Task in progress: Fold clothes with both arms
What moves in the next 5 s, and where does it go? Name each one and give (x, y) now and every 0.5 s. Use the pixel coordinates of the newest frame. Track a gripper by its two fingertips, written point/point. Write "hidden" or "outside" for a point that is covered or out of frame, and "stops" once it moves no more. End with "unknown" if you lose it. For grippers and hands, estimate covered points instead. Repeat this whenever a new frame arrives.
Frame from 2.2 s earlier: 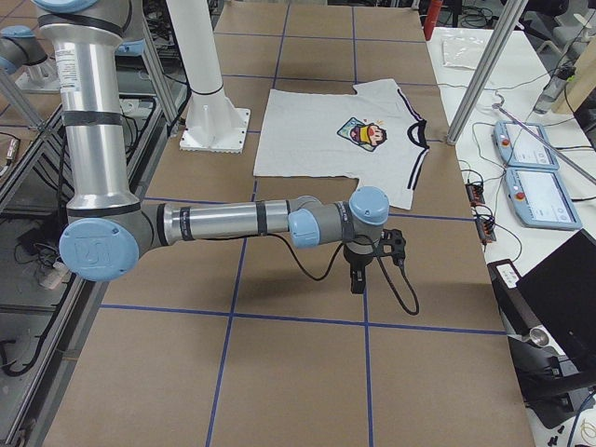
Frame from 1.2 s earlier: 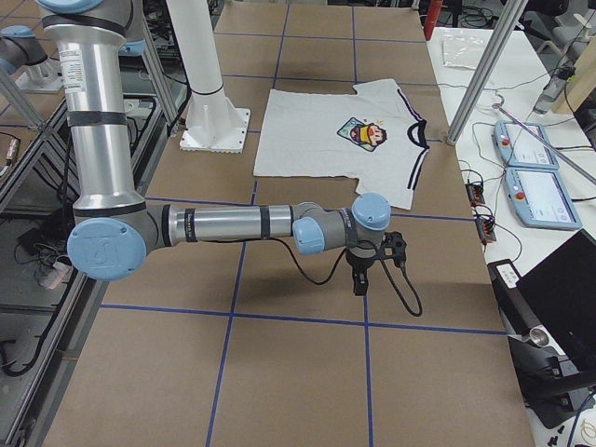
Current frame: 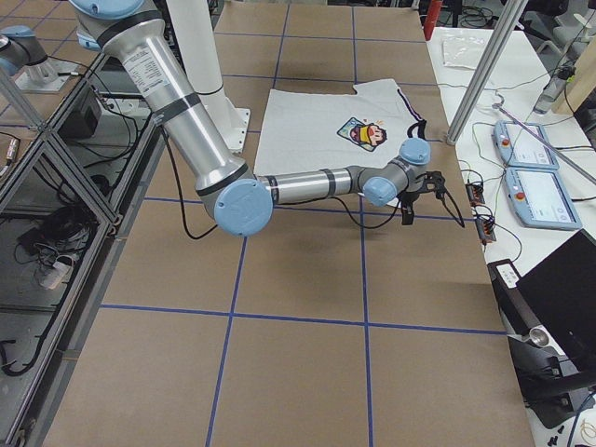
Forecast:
robot's left gripper: outside outside/(355, 0) outside/(355, 1) outside/(355, 1) outside/(355, 1) outside/(355, 0) outside/(355, 0) outside/(354, 1) outside/(354, 1) (361, 3)/(356, 9) (369, 29)/(366, 35)
robot's right gripper: (401, 202)/(404, 224) (410, 192)/(410, 211) (412, 195)/(410, 212) (412, 201)/(410, 213) (411, 204)/(411, 205) (402, 171)/(402, 171) (398, 156)/(398, 156) (405, 160)/(405, 160) (410, 161)/(410, 161) (414, 143)/(410, 151) (411, 121)/(404, 139)

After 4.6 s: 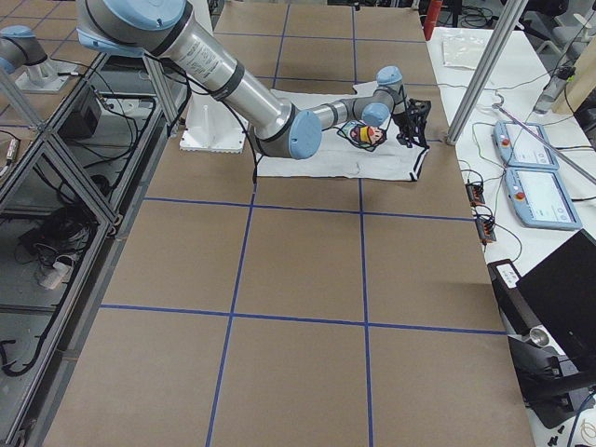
robot's left gripper: (362, 6)/(358, 12) (369, 36)/(368, 41) (379, 59)/(381, 65) (387, 71)/(390, 77) (387, 77)/(390, 82) (387, 79)/(389, 83) (387, 80)/(389, 83) (389, 82)/(389, 83) (392, 87)/(392, 87) (392, 97)/(392, 98) (400, 100)/(400, 100)
robot's right gripper: (415, 137)/(410, 147) (408, 122)/(401, 141) (391, 132)/(384, 152) (386, 136)/(379, 157) stops

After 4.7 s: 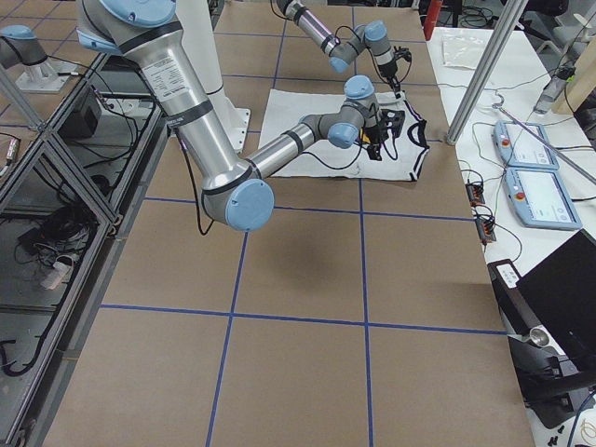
robot's left gripper: (397, 99)/(398, 99) (398, 101)/(400, 103) (385, 93)/(387, 97) (362, 84)/(363, 86) (359, 82)/(361, 85) (358, 82)/(360, 85) (358, 82)/(360, 85) (355, 81)/(357, 84) (319, 80)/(323, 83) (289, 83)/(294, 87) (276, 87)/(280, 91)
robot's right gripper: (386, 139)/(380, 160) (386, 140)/(380, 161) (376, 135)/(368, 155) (310, 134)/(300, 150) (270, 159)/(256, 173) (260, 169)/(247, 180) (256, 171)/(253, 174) (255, 170)/(255, 170) stops

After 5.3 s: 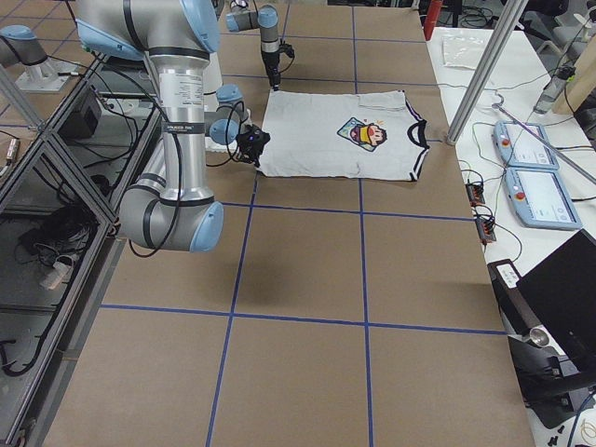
white printed T-shirt: (340, 136) (340, 136) (340, 136) (338, 136) (335, 136) (332, 135) (334, 135) (343, 135) (356, 137) (361, 137) (365, 137)
robot's left gripper: (273, 87)/(277, 92) (271, 89)/(274, 93) (271, 90)/(273, 93) (271, 91)/(271, 91) (267, 87)/(267, 87) (264, 85)/(264, 85) (268, 80)/(268, 80) (299, 77)/(299, 77) (335, 76)/(335, 76) (358, 75)/(358, 75) (374, 79)/(374, 79)
robot's right gripper: (258, 167)/(258, 167) (258, 166)/(258, 166) (258, 166)/(258, 166) (258, 165)/(258, 165) (251, 162)/(251, 162) (241, 163)/(241, 163) (252, 159)/(252, 159) (287, 150)/(287, 150) (329, 151)/(329, 151) (362, 157)/(362, 157) (386, 166)/(386, 166)

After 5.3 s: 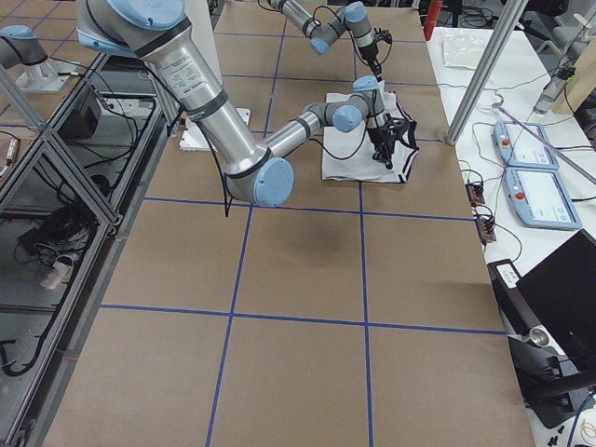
robot's left gripper: (379, 82)/(379, 82) (385, 85)/(386, 85) (388, 84)/(388, 84) (389, 84)/(389, 84) (389, 81)/(391, 84) stops
robot's right gripper: (390, 169)/(390, 169) (394, 170)/(394, 170) (399, 174)/(398, 174) (400, 171)/(399, 172) (403, 167)/(399, 173) (390, 164)/(385, 172) (357, 164)/(349, 173) (336, 166)/(327, 176) (334, 167)/(326, 175) (336, 168)/(329, 176) (333, 168)/(333, 169)

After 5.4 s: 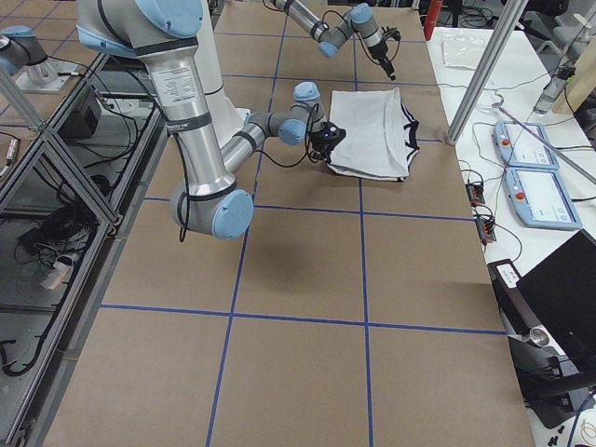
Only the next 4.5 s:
white printed T-shirt: (372, 134) (338, 143) (304, 152) (287, 156) (287, 156) (287, 156) (287, 156) (289, 153) (291, 148) (318, 138)
robot's left gripper: (390, 77)/(394, 81) (381, 75)/(384, 78) (355, 71)/(359, 73) (328, 82)/(334, 84) (306, 96)/(312, 100) (295, 105)/(301, 109) (297, 106)/(302, 111) (302, 108)/(304, 109) (319, 101)/(319, 101) (361, 94)/(361, 95)
robot's right gripper: (329, 163)/(328, 163) (282, 155)/(282, 156) (228, 147)/(228, 147) (248, 144)/(238, 151) (304, 132)/(288, 146) (314, 131)/(298, 146) stops

